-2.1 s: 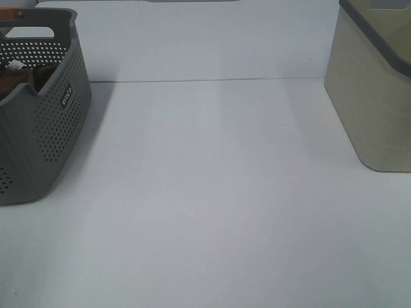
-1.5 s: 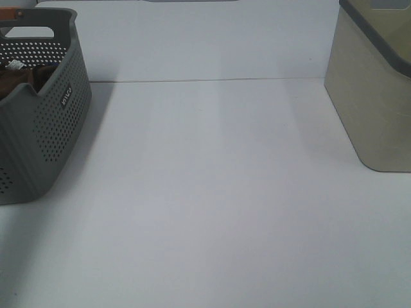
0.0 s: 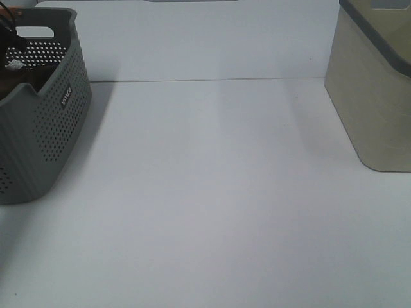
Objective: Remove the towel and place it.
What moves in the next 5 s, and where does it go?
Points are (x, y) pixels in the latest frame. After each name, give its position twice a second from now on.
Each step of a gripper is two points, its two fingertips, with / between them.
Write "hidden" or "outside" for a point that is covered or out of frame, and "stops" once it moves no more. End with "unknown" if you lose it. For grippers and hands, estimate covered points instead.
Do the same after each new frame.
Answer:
brown towel: (22, 81) (22, 81) (22, 81) (22, 81) (22, 81) (22, 81) (25, 66) (28, 50) (77, 47) (143, 53) (151, 55)

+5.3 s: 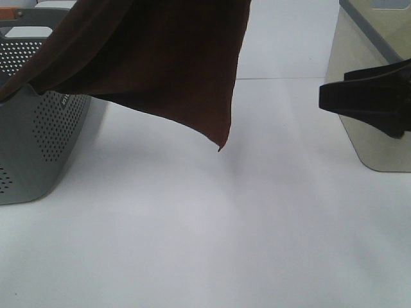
brown towel: (149, 56) (159, 53) (163, 53) (164, 54) (166, 56) (179, 67) (204, 80) (246, 94) (277, 72) (247, 75) (232, 82)
right gripper: (320, 97)/(345, 82) (245, 140)/(268, 119) (222, 134)/(242, 120) (219, 126)/(229, 118) (218, 120)/(221, 117) (228, 120)/(231, 116) (268, 118)/(271, 116) (347, 114)/(352, 116) outside outside outside

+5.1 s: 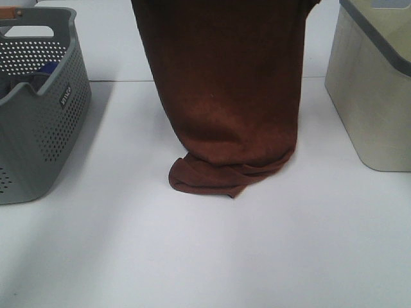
brown towel: (229, 84) (221, 38) (198, 42) (206, 54) (220, 66) (221, 98) (221, 154) (223, 186) (225, 198) (227, 209) (228, 213)
left gripper: outside outside outside outside (120, 21)/(125, 20) (95, 77)/(101, 77) (72, 186)/(79, 185) (63, 250)/(80, 250) (60, 272)/(91, 274) (56, 294)/(102, 299) (64, 213)/(119, 223)
right gripper: outside outside outside outside (320, 31)/(325, 34) (331, 93)/(336, 96) (366, 200)/(372, 204) (384, 256)/(395, 261) (383, 270)/(401, 277) (383, 284)/(408, 293) (354, 205)/(390, 211)

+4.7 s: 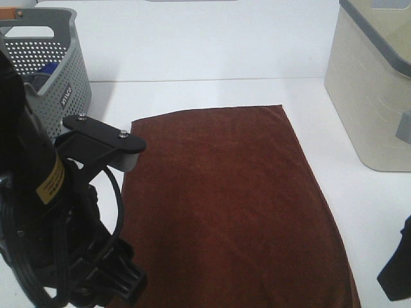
left gripper: (55, 302)/(106, 307) (67, 173)/(123, 184) (61, 117)/(107, 118) (84, 113)/(125, 116) (118, 107)/(153, 114) (122, 110)/(156, 116) (123, 110)/(156, 116) (123, 110)/(156, 116) (122, 118)/(155, 122) (127, 129)/(158, 127) (136, 132)/(165, 127)
right gripper: (383, 289)/(410, 298) (339, 166)/(377, 171) (289, 98)/(319, 101) (266, 88)/(291, 88) (265, 104)/(285, 101) (268, 105)/(287, 101) (270, 111)/(288, 109) (274, 114)/(283, 113) (283, 111)/(287, 111) (289, 108)/(293, 108) (289, 107)/(292, 107)

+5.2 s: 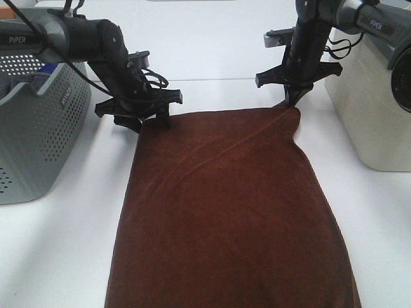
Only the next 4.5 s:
left gripper: (139, 133)/(168, 128) (141, 123)/(172, 119) (139, 123)/(166, 117) (136, 132)/(165, 125) (147, 123)/(175, 115) (154, 113)/(178, 105) (148, 116)/(173, 109) (136, 126)/(163, 120) (143, 126)/(162, 121) (151, 123)/(159, 121)

